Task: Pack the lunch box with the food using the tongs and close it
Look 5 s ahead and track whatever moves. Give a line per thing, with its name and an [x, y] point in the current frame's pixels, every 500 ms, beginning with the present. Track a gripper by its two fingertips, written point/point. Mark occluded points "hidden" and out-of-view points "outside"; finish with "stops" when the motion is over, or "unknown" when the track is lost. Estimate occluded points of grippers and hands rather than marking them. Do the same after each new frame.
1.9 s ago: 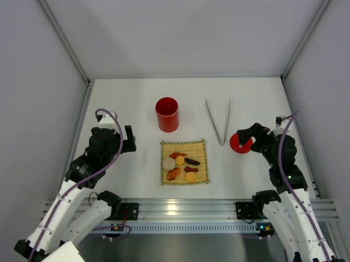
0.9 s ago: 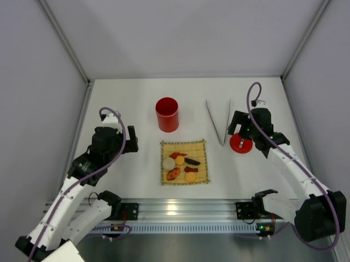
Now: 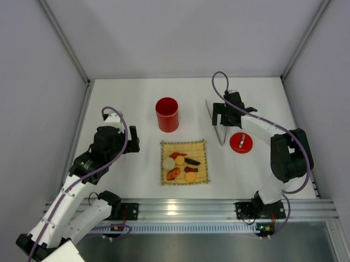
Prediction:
metal tongs: [219, 121] [219, 121] [219, 121] [219, 121] [219, 122] [221, 121] [223, 117] [205, 147] [193, 166] [188, 172] [186, 173]
left gripper: [133, 126]/[121, 128] [133, 126]/[121, 128] [133, 126]/[121, 128] [133, 126]/[121, 128] [133, 126]/[121, 128] [129, 126]/[118, 129] [125, 127]/[114, 131] [124, 129]/[114, 133] stops
right gripper: [214, 124]/[229, 125] [212, 129]/[228, 129] [209, 128]/[228, 128] [209, 127]/[227, 127] [213, 127]/[226, 127] [216, 128]/[229, 126] [220, 127]/[232, 123] [207, 159]/[217, 151] [193, 178]/[203, 170] [189, 184]/[199, 176] [187, 186]/[197, 178]

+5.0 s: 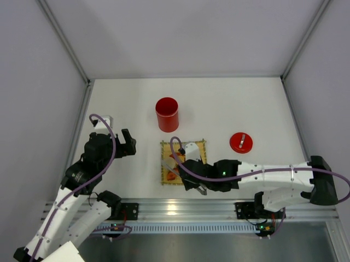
metal tongs: [185, 174] [183, 174] [183, 175] [182, 176] [182, 172] [180, 142] [181, 111] [179, 114] [182, 116] [196, 129] [207, 160]
white round bun: [170, 163] [171, 163] [170, 163] [169, 162] [168, 158] [163, 125] [168, 96] [166, 104] [165, 114] hidden hidden
right gripper: [187, 186]/[197, 178] [185, 187]/[195, 178] [184, 187]/[193, 180] [184, 187]/[191, 181] [184, 183]/[190, 178] [183, 155]/[189, 150] [182, 123]/[188, 119] [179, 125]/[187, 119] [181, 128]/[192, 120] [196, 142]/[206, 134] [207, 171]/[217, 163]

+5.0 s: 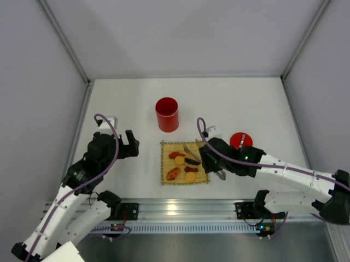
metal tongs: [207, 160] [206, 166] [207, 170] [207, 174] [208, 175] [202, 152] [188, 126] [179, 112] [178, 110] [196, 123] [192, 146]
dark sea cucumber: [192, 162] [192, 162] [192, 162] [193, 162] [195, 161] [189, 137] [177, 112] hidden hidden hidden hidden
right gripper: [207, 171]/[217, 163] [207, 178]/[216, 170] [208, 182]/[217, 174] [209, 184]/[217, 178] [211, 185]/[217, 180] [206, 164]/[211, 159] [191, 137]/[196, 132] [179, 121]/[186, 116] [177, 120]/[186, 112] [196, 136]/[206, 127] [192, 157]/[201, 148]

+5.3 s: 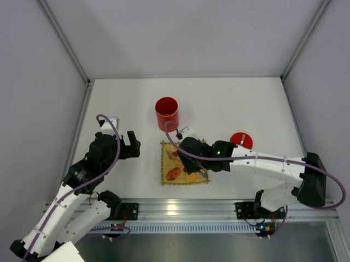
metal tongs: [190, 161] [188, 162] [186, 163] [187, 163] [189, 160] [191, 157] [193, 163] [190, 164] [190, 165] [190, 157] [187, 130]
red-orange shrimp piece: [177, 155] [176, 155] [176, 156] [175, 156] [176, 156] [177, 156] [177, 156] [177, 156] [178, 156] [177, 148] [175, 119]
right gripper: [189, 171]/[198, 162] [188, 173]/[196, 164] [187, 174]/[195, 165] [190, 173]/[195, 166] [192, 169]/[197, 164] [193, 166]/[199, 160] [194, 173]/[201, 164] [192, 174]/[199, 166] [192, 173]/[198, 167] [192, 166]/[198, 161] [189, 140]/[195, 135]

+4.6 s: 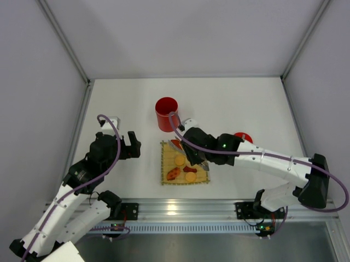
metal tongs: [189, 153] [186, 121] [183, 114] [181, 113] [195, 123] [203, 148] [198, 165] [193, 168] [193, 170] [192, 166] [188, 137]
red-orange shrimp piece: [177, 144] [174, 110] [172, 104] [171, 106] hidden hidden hidden hidden hidden hidden hidden
round yellow biscuit: [180, 160] [180, 160] [180, 160] [180, 160] [180, 160] [180, 160] [180, 160] [180, 160] [180, 160] [180, 156] [175, 124]
right gripper: [192, 163]/[198, 158] [188, 132]/[194, 127] [184, 123]/[190, 118] [181, 122]/[188, 115] [196, 134]/[205, 125] [206, 159]/[215, 150] [199, 176]/[208, 167] [194, 179]/[203, 170] [194, 180]/[202, 173] [194, 176]/[201, 170] [190, 149]/[197, 143]

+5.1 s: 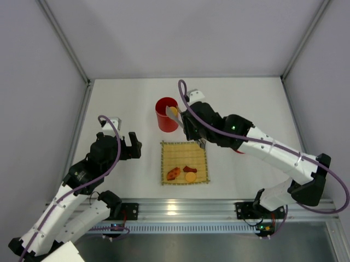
metal tongs: [186, 126] [180, 118] [186, 121] [206, 133] [210, 159] [206, 169] [205, 173] [205, 175] [206, 176] [205, 176] [200, 168]
dark red meat piece: [190, 169] [190, 169] [190, 169] [190, 169] [190, 169] [190, 169] [190, 169] [190, 169] [191, 168] [192, 165] [187, 157]
right gripper: [189, 138]/[195, 133] [181, 127]/[187, 121] [185, 132]/[195, 124] [208, 146]/[218, 137] [213, 169]/[221, 159] [209, 181]/[217, 171] [208, 184]/[216, 174] [208, 186]/[216, 176] [209, 187]/[216, 179] [208, 185]/[213, 179] [204, 178]/[209, 172]

